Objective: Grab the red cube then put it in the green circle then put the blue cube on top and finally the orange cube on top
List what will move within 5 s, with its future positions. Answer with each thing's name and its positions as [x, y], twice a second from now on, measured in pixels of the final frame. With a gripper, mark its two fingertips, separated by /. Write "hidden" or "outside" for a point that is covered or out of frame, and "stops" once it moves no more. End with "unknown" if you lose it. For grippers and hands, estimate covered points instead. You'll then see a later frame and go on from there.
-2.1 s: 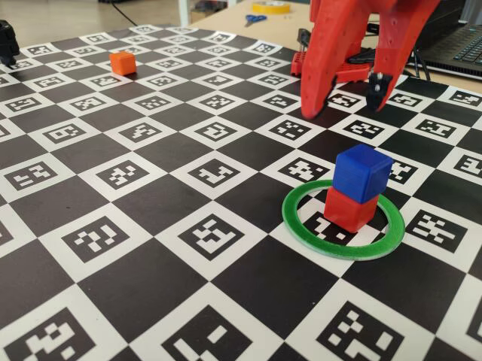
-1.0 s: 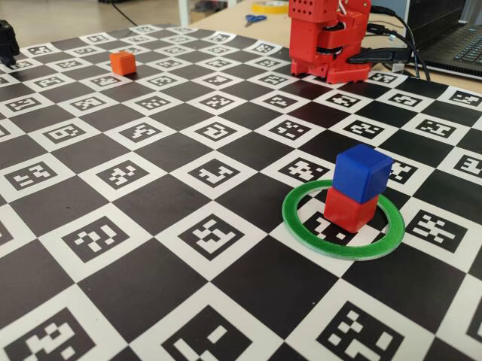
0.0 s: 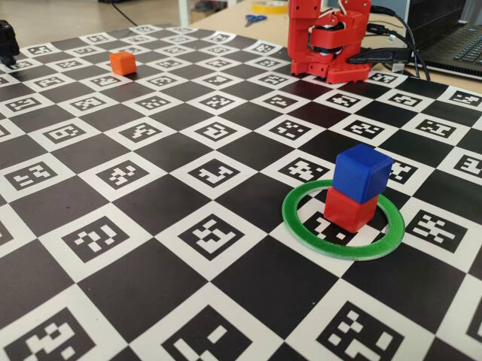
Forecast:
orange cube: [123, 63] [123, 63] [123, 63] [123, 63] [123, 63] [125, 63] [129, 50] [169, 37] [230, 29] [302, 50] [349, 61]
red robot gripper: outside outside outside [88, 61]/[135, 55] [88, 71]/[135, 64] [110, 74]/[138, 66] [119, 61]/[141, 54] [159, 51]/[181, 42] [222, 47]/[242, 36] [298, 70]/[311, 56] [343, 83]/[361, 68]

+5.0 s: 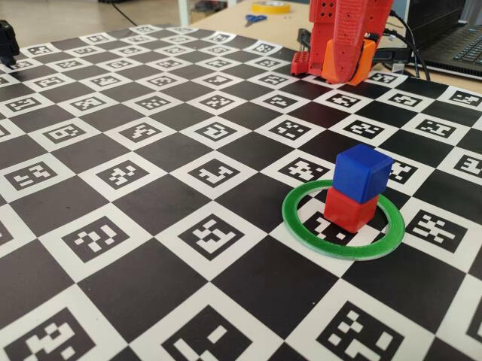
orange cube: [349, 61] [357, 80] [365, 100] [373, 119] [364, 125] [366, 124] [366, 132] [368, 135] stops
red robot gripper: [343, 83]/[361, 68] [351, 103]/[371, 87] [358, 122]/[380, 107] [365, 142]/[389, 126] [355, 150]/[383, 132] [358, 147]/[385, 130] [353, 156]/[385, 137] [335, 156]/[389, 135] [329, 162]/[386, 141] outside outside

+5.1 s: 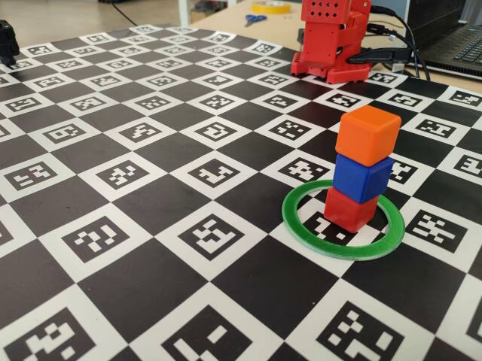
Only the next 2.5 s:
red robot gripper: outside outside [261, 28]/[261, 26] [252, 70]/[249, 69] [261, 89]/[257, 88] [269, 92]/[264, 92]

